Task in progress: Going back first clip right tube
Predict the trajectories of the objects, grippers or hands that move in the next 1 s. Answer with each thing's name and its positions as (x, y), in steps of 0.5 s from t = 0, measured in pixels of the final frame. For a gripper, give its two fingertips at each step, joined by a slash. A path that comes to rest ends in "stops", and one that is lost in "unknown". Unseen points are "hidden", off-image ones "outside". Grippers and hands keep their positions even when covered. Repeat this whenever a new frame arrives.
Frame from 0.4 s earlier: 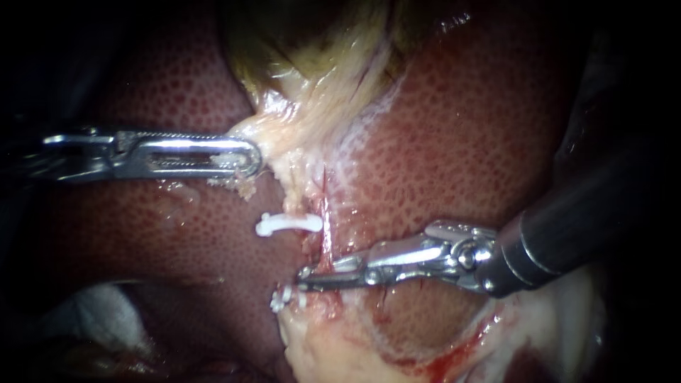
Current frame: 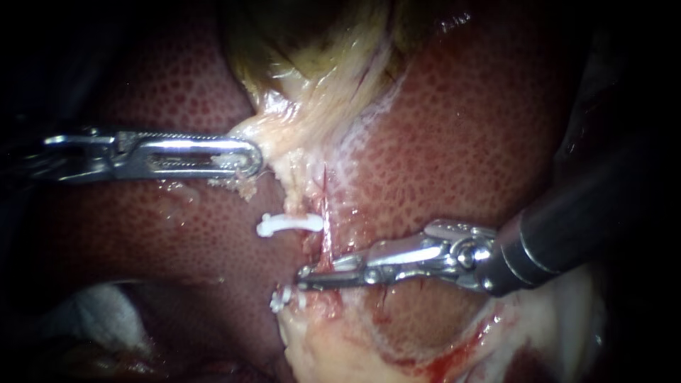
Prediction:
right gripper: (298, 283)/(302, 272) (308, 280)/(316, 239) (366, 266)/(367, 214)

